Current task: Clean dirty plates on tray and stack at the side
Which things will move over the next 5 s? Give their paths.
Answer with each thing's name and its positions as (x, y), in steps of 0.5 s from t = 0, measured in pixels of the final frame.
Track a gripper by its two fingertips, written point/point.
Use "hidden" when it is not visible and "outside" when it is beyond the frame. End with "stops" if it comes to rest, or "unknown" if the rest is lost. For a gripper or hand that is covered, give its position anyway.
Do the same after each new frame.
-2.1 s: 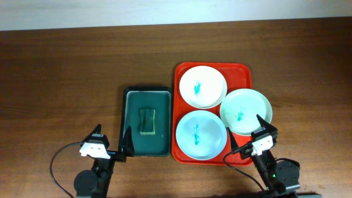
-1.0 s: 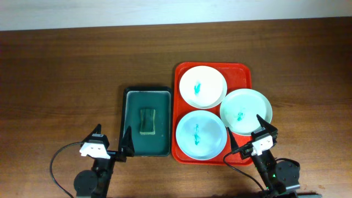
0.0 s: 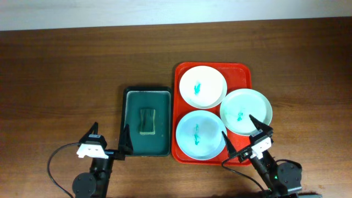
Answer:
green and yellow sponge: (147, 122) (147, 122) (147, 122) (147, 123) (146, 125) (148, 120) (152, 112) (180, 116) (199, 126) (194, 121) (184, 122)
robot's left gripper: (98, 123)/(126, 124) (96, 101)/(126, 98) (141, 119)/(151, 120) (142, 117)/(154, 117) (141, 121)/(148, 121) (143, 128)/(147, 129) (146, 107)/(146, 107) (192, 124)/(192, 124) (184, 128)/(184, 128) (209, 129)/(209, 129) (184, 130)/(184, 130)
robot's right gripper: (223, 132)/(249, 116) (232, 117)/(260, 101) (219, 124)/(240, 122) (219, 124)/(236, 125) (227, 129)/(237, 130) (224, 137)/(238, 139) (223, 135)/(226, 136) (221, 135)/(221, 135) stops

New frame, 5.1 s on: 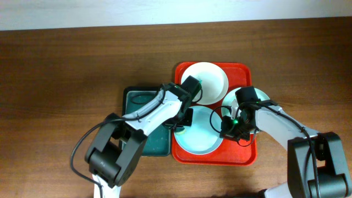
light blue plate: (199, 130) (200, 132) (202, 134) (164, 114) (142, 112) (149, 106) (189, 92) (274, 95) (294, 110) stops
pale green plate: (247, 110) (247, 110) (247, 110) (247, 110) (247, 110) (247, 110) (247, 110) (247, 110) (247, 110) (247, 110) (225, 117)
green and yellow sponge: (182, 123) (158, 118) (145, 129) stops
robot's left gripper: (179, 125)/(179, 125) (144, 108)/(144, 108) (135, 126)/(153, 125) (91, 120)/(121, 111) stops
robot's right gripper: (221, 137)/(221, 137) (221, 137)/(222, 137) (225, 138)/(225, 138) (176, 105)/(176, 105) (168, 103)/(168, 103) (171, 101)/(171, 101) (200, 90)/(200, 90) (320, 122)/(320, 122) (300, 123)/(306, 132) (266, 104)/(278, 108) (262, 117)/(262, 117)

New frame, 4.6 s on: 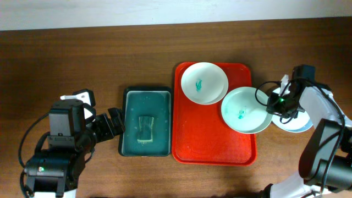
pale green plate: (247, 110) (219, 119) (209, 128) (205, 132) stops
green and yellow sponge: (145, 129) (145, 129) (145, 129) (146, 132) (147, 133) (145, 131) (146, 131) (148, 133) (147, 135) (145, 131) (148, 122)
robot's left gripper: (91, 121)/(121, 112) (91, 121)/(121, 112) (92, 121)/(122, 112) (139, 127)/(146, 127) (148, 137)/(148, 137) (138, 122)/(140, 122) (145, 139)/(150, 139) (137, 126)/(151, 126) (135, 119)/(153, 120) (145, 135)/(145, 135) (149, 113)/(149, 113)
robot's right gripper: (267, 109)/(273, 111) (247, 122)/(247, 122) (231, 124)/(239, 125) (234, 123)/(245, 122) (229, 123)/(238, 123) (236, 129)/(251, 127) (236, 130)/(251, 129) (236, 130)/(251, 129) (236, 130)/(251, 129) (236, 132)/(248, 132) (232, 115)/(242, 116)

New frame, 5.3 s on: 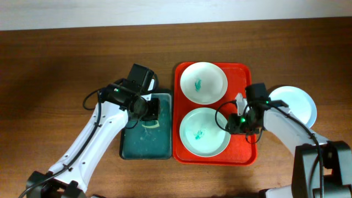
pale green plate: (205, 132) (204, 132) (202, 132) (203, 132) (202, 131) (204, 132) (206, 133) (201, 125) (159, 112) (149, 106) (149, 102)
green and yellow sponge: (150, 117) (178, 120) (186, 126) (202, 128) (191, 126) (172, 127) (153, 131) (149, 131) (149, 131) hidden hidden
robot's left gripper: (152, 113)/(152, 113) (197, 121)/(197, 121) (195, 131)/(195, 131) (204, 123)/(204, 123) (202, 136)/(202, 136) (178, 124)/(178, 124) (147, 128)/(151, 128) (128, 120)/(151, 119) (96, 128)/(128, 123) stops
robot's right gripper: (225, 129)/(233, 129) (226, 132)/(226, 132) (225, 133)/(225, 133) (225, 133)/(225, 133) (225, 134)/(225, 134) (225, 134)/(225, 134) (225, 134)/(225, 134) (243, 119)/(243, 119) (178, 103)/(178, 103) (168, 101)/(169, 101) (171, 99)/(171, 99)

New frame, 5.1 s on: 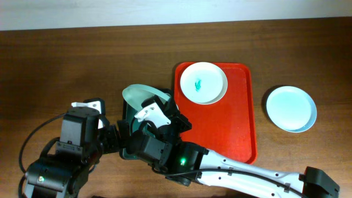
pale green plate: (150, 101) (150, 101) (154, 104) (209, 96) (296, 94) (295, 106) stops
white plate: (203, 83) (203, 83) (203, 83) (203, 83) (203, 83) (203, 83) (206, 87) (209, 92) (210, 107) (210, 129) (210, 129)
robot's left gripper: (95, 131)/(127, 125) (95, 131)/(127, 125) (95, 131)/(127, 125) (95, 131)/(127, 125) (95, 131)/(127, 125) (95, 131)/(127, 125) (95, 131)/(127, 125) (95, 131)/(127, 125) (95, 131)/(127, 125) (95, 131)/(127, 125) (118, 120)/(141, 119)
robot's right gripper: (171, 99)/(172, 99) (171, 99)/(172, 99) (171, 100)/(171, 100) (207, 96)/(207, 96) (319, 117)/(319, 117) (306, 116)/(313, 128) (230, 84)/(240, 85) (225, 94)/(225, 94) (247, 125)/(247, 125) (233, 134)/(241, 138) (240, 123)/(250, 124)

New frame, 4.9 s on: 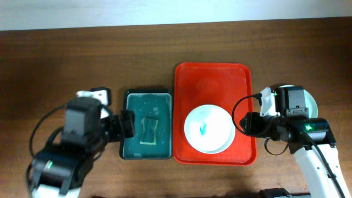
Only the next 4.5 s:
green and yellow sponge: (149, 131) (149, 134) (152, 131) (152, 133) (150, 131) (155, 118) (177, 115) (204, 125) (202, 121) (202, 119)
robot's left gripper: (107, 118)/(134, 114) (149, 141)/(152, 141) (146, 123)/(158, 125) (142, 121)/(157, 123) (151, 138)/(151, 138) (152, 113)/(152, 113) (175, 107)/(175, 107) (211, 128)/(211, 128) (189, 121)/(189, 121) (220, 129)/(220, 129)
robot's right gripper: (240, 123)/(250, 124) (240, 123)/(251, 124) (240, 123)/(251, 124) (240, 123)/(251, 124) (240, 123)/(252, 125) (236, 122)/(246, 125) (229, 129)/(230, 129) stops

